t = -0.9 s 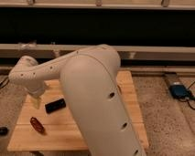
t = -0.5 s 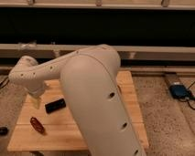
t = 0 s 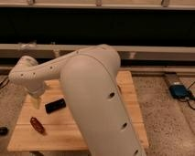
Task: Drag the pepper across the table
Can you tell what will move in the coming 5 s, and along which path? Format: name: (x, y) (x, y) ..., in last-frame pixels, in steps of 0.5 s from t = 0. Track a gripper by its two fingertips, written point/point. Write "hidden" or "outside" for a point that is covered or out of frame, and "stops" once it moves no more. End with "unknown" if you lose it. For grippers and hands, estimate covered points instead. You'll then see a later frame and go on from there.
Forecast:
dark red pepper: (37, 125) (37, 125) (37, 125) (37, 125) (37, 125) (37, 125) (39, 124) (41, 123) (42, 121) (44, 123) (52, 125)
robot's right gripper: (37, 109)/(49, 90) (37, 109)/(49, 90) (37, 109)/(49, 90) (37, 109)/(49, 90) (37, 116)/(50, 96) (32, 132)/(46, 111) (32, 139)/(46, 118) (37, 136)/(47, 122) (43, 126)/(45, 124) (45, 128)/(46, 127) (53, 130)/(54, 129)

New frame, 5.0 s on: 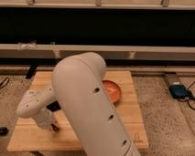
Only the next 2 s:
dark red pepper: (52, 125) (64, 127) (71, 129) (75, 130) (76, 131)
robot's right gripper: (53, 130)/(54, 129) (63, 132)/(64, 131) (72, 132)/(73, 131) (72, 139)/(79, 130) (69, 143)/(84, 124)

